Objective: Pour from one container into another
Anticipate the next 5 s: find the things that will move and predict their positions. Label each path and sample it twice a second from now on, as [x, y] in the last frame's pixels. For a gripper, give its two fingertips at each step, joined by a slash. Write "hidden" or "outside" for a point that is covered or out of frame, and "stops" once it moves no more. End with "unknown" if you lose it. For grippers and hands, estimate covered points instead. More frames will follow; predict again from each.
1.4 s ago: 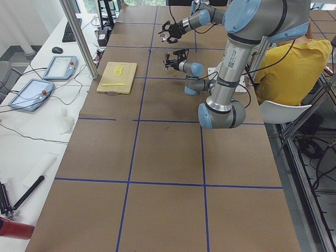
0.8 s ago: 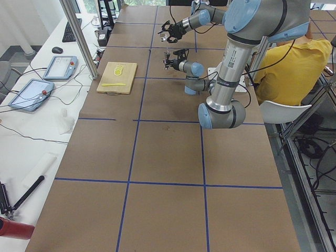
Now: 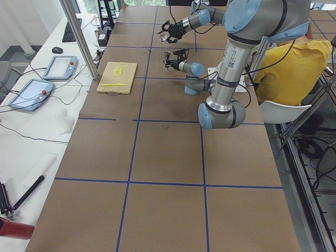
steel jigger cup: [167, 60] [166, 61] [165, 62] [164, 62] [164, 78] [164, 95] [164, 110] [165, 117] [168, 122] [171, 124] [171, 124]
small clear glass: [164, 37] [163, 33] [161, 30] stops
robot's left gripper: [164, 62]/[166, 61] [164, 62]/[166, 61] [163, 60]/[165, 60] [161, 64]/[163, 63] [161, 78]/[163, 77] [162, 92]/[164, 90] [160, 114]/[162, 112] [161, 123]/[162, 121] [165, 125]/[166, 123] [169, 125]/[170, 123] [169, 126]/[169, 123]
robot's right gripper: [161, 41]/[158, 35] [160, 42]/[157, 35] [160, 37]/[159, 31] [158, 31]/[157, 25] [159, 33]/[158, 28] stops

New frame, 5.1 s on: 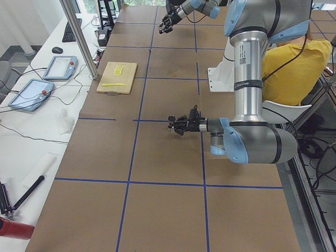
steel jigger cup: [172, 124] [174, 124] [175, 123] [177, 123] [178, 123] [179, 123] [179, 123] [179, 123] [179, 123] [179, 123] hidden
robot's left gripper: [169, 126]/[169, 124] [170, 126]/[171, 124] [173, 126]/[174, 123] [174, 125]/[175, 123] [174, 126]/[175, 122] [175, 129]/[178, 119] [174, 128]/[178, 117] [174, 126]/[178, 114] [175, 124]/[180, 112] [176, 120]/[181, 109] [168, 117]/[174, 106]

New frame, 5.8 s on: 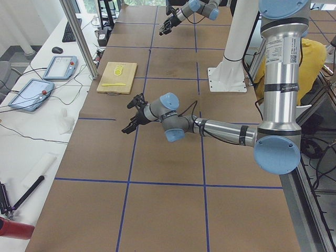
small clear glass: [162, 29] [165, 34] [168, 39] [169, 40] [170, 42] [170, 43] [172, 43] [173, 43] [174, 43] stops
robot's left gripper: [123, 131]/[132, 121] [115, 144]/[123, 131] [119, 151]/[127, 136] [128, 151]/[135, 136] [130, 149]/[137, 133] [130, 147]/[137, 132] [130, 145]/[137, 129] stops
robot's right gripper: [160, 36]/[160, 32] [162, 41]/[163, 37] [165, 44]/[165, 41] [166, 46]/[166, 43] [166, 47]/[167, 44] [167, 47]/[167, 44] [168, 47]/[168, 44] [170, 48]/[170, 45] [172, 48]/[172, 45] stops

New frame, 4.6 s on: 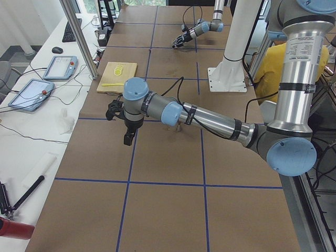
robot's left gripper: [130, 144]/[137, 128] [130, 143]/[137, 127] [130, 142]/[137, 126] [130, 142]/[137, 126] [130, 142]/[137, 126] [130, 142]/[137, 126] [130, 143]/[137, 128] [130, 145]/[137, 129] [130, 149]/[136, 133] [130, 160]/[137, 144] [133, 172]/[138, 153]
robot's right gripper: [172, 48]/[172, 46] [174, 49]/[173, 44] [175, 49]/[175, 44] [175, 50]/[175, 44] [179, 46]/[178, 41] [184, 41]/[183, 37] [188, 38]/[186, 33] [182, 28]/[181, 24] [174, 18]/[173, 14] [171, 6]/[170, 2] outside

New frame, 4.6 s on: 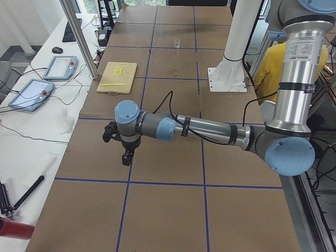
robot's left gripper: [130, 163]/[137, 147] [134, 170]/[138, 151] [145, 169]/[148, 150] [141, 179]/[145, 159] [136, 181]/[141, 161] [136, 180]/[142, 161] [136, 178]/[142, 159] stops

